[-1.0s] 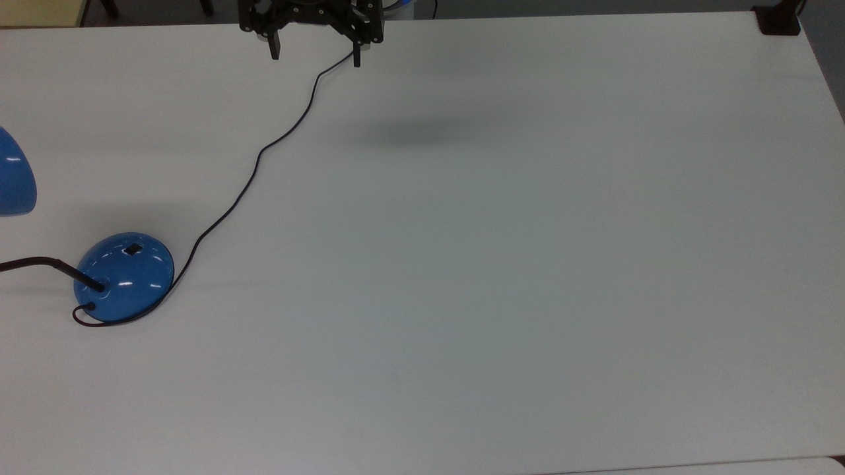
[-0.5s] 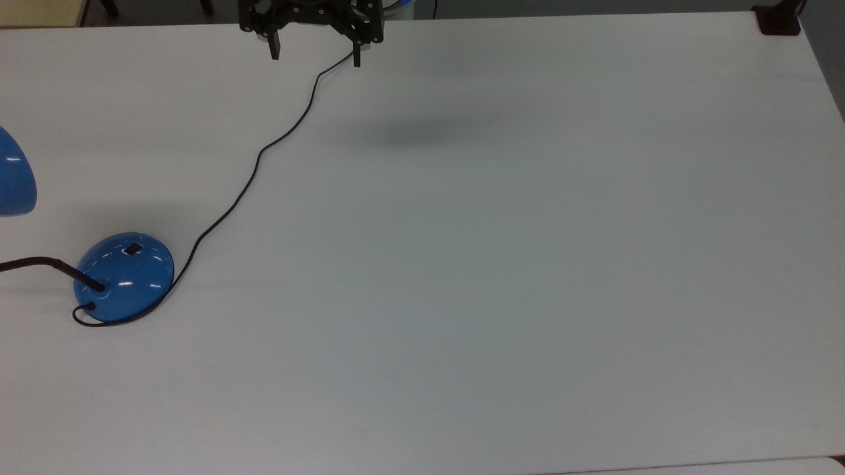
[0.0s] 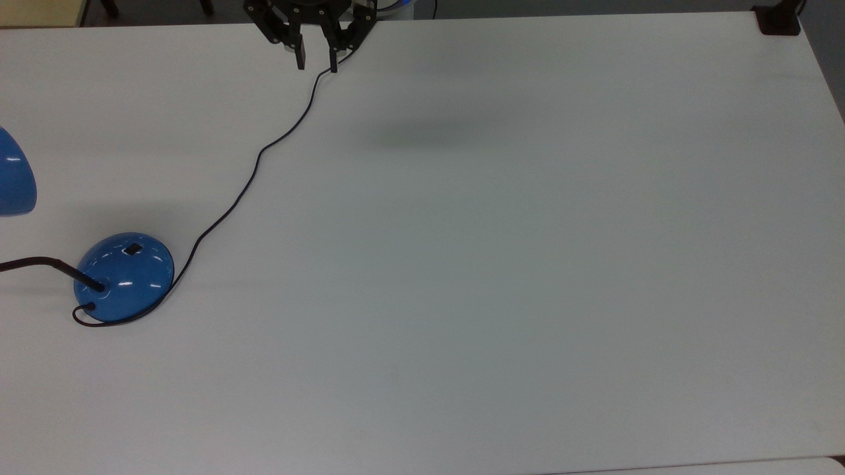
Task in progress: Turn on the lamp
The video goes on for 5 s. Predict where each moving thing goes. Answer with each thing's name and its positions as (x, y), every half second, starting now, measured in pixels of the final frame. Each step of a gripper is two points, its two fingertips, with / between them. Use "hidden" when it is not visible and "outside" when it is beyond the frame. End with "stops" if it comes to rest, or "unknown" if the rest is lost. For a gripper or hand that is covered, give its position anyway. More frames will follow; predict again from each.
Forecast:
gripper: (301, 64)/(332, 67) (315, 67)/(316, 67) (203, 84)/(204, 84) (169, 162)/(169, 163) (147, 230)/(147, 230) (130, 248)/(131, 248) (124, 248)/(124, 249) (127, 251)/(127, 251) (126, 255)/(126, 255) (125, 256)/(126, 256) (196, 245)/(197, 246)

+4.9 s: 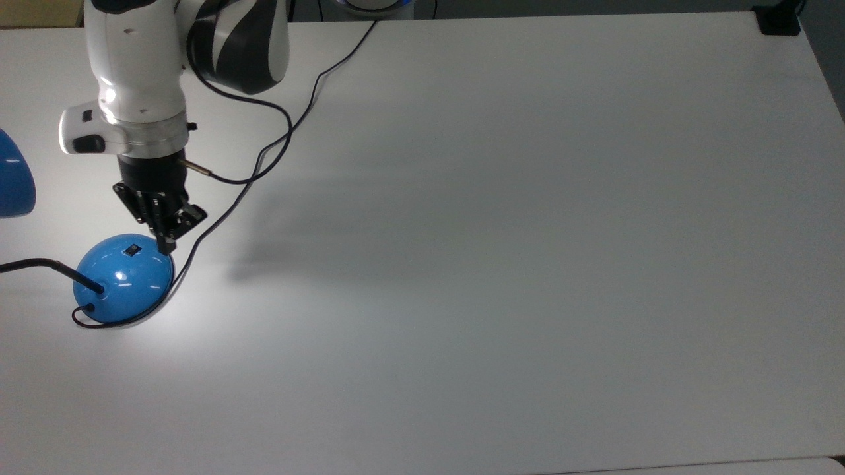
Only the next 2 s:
gripper: (170, 252)/(170, 252) (276, 195)/(277, 196) (322, 116)/(328, 116) (312, 78)/(341, 80) (276, 67)/(349, 75)

